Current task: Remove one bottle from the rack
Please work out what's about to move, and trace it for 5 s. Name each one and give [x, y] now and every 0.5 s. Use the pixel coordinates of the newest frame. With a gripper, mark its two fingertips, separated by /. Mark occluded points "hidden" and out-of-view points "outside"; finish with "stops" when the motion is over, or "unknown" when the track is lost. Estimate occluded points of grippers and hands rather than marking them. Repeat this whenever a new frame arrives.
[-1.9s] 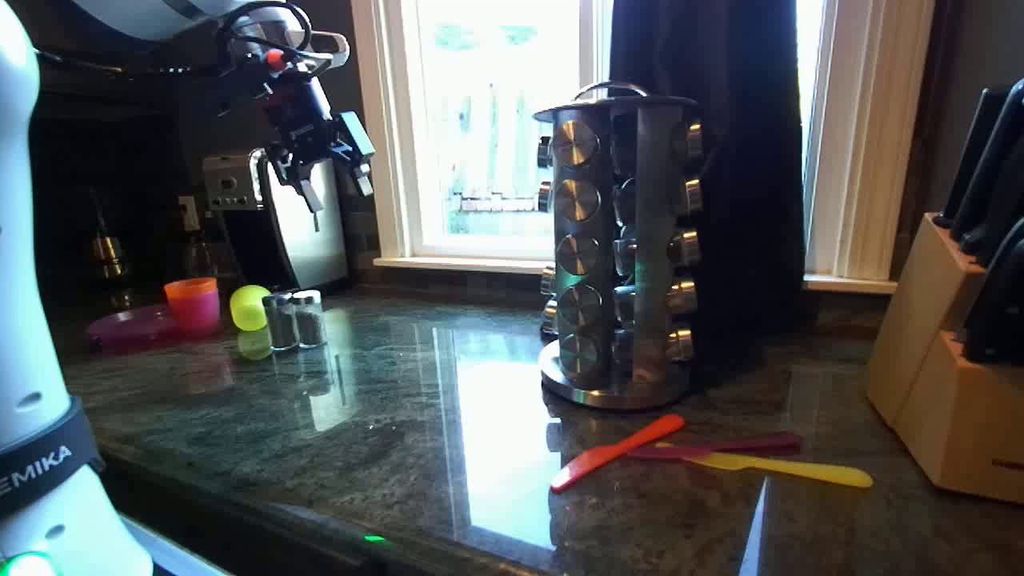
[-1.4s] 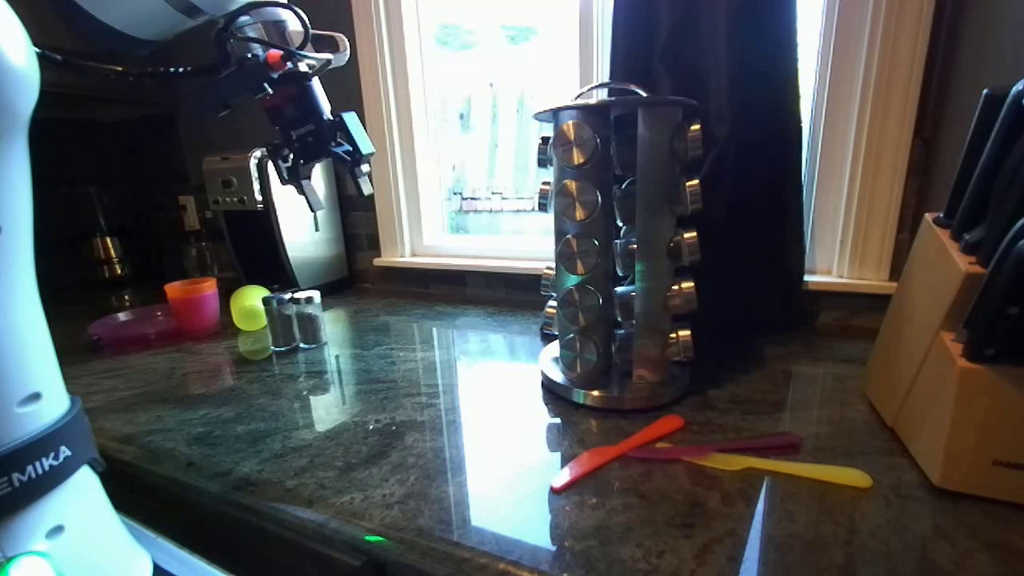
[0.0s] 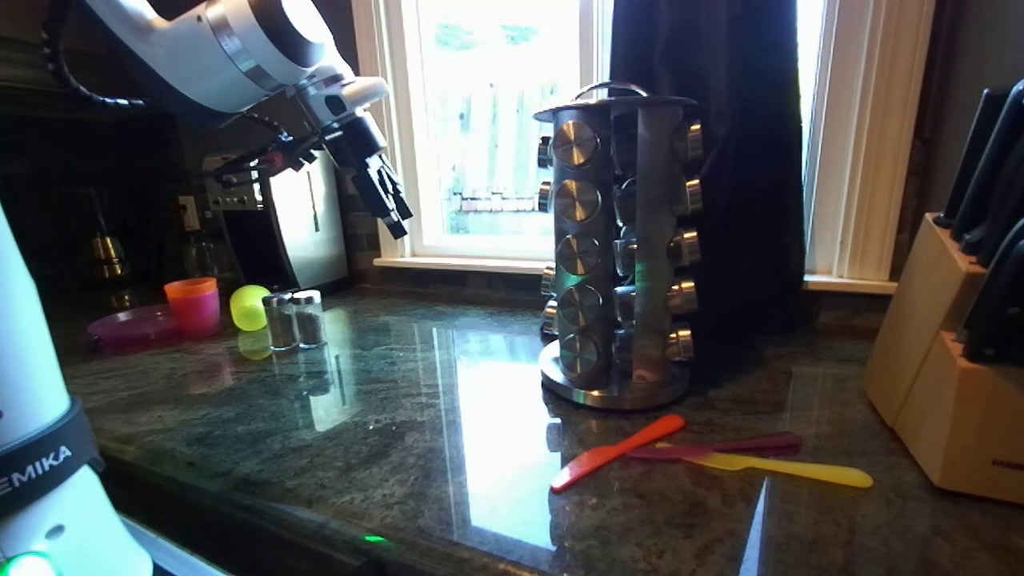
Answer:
gripper: [403, 233]/[407, 216] [432, 245]/[450, 222] [455, 259]/[479, 231] [457, 259]/[480, 231] [467, 285]/[490, 259] [483, 304]/[505, 281] [510, 307]/[522, 292] [520, 314]/[529, 298] [523, 313]/[533, 298] [531, 318]/[541, 302] [541, 328]/[549, 315]

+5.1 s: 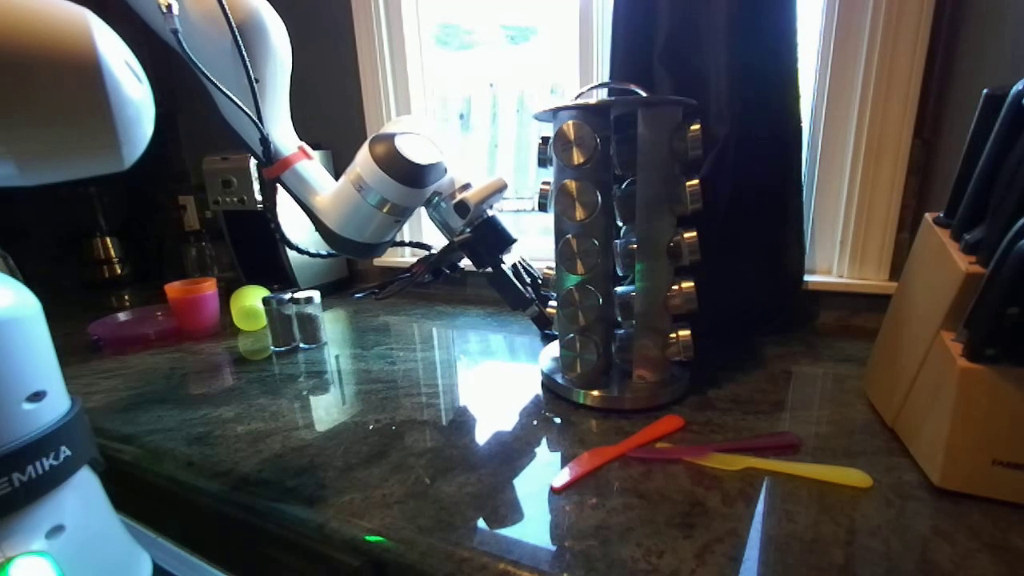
glass spice bottle with metal cap: [574, 317] [578, 317] [577, 317] [572, 317] [554, 319] [537, 321] [519, 319] [501, 312] [470, 290] [428, 272] [381, 262]
gripper: [544, 329]/[551, 318] [552, 330]/[556, 323] [552, 330]/[555, 323] [545, 331]/[548, 325] [532, 332]/[534, 327] [517, 334]/[520, 329] [497, 332]/[499, 327] [481, 323]/[484, 319] [443, 289]/[448, 288] [406, 261]/[411, 260] [357, 245]/[364, 243]

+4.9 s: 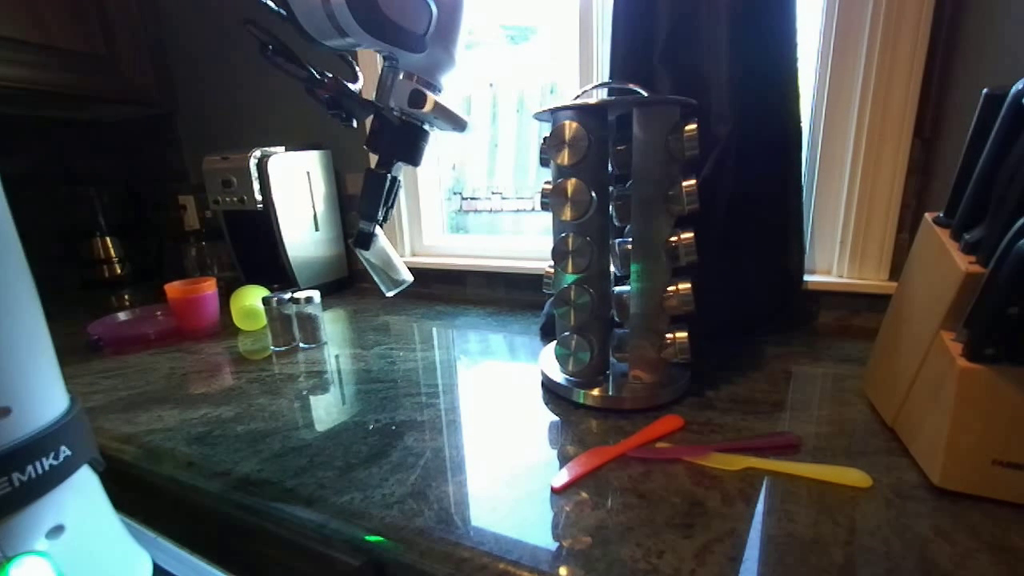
glass spice bottle with metal cap: [382, 262] [369, 260] [348, 265] [326, 279] [325, 291] [330, 303] [337, 314] stops
gripper: [363, 247]/[369, 245] [344, 241]/[351, 238] [334, 246]/[341, 243] [304, 263]/[312, 259] [309, 276]/[317, 268] [319, 289]/[325, 280] [328, 299]/[335, 290] [322, 305]/[329, 295] [318, 305]/[325, 295] [320, 301]/[332, 284] [310, 281]/[310, 266]

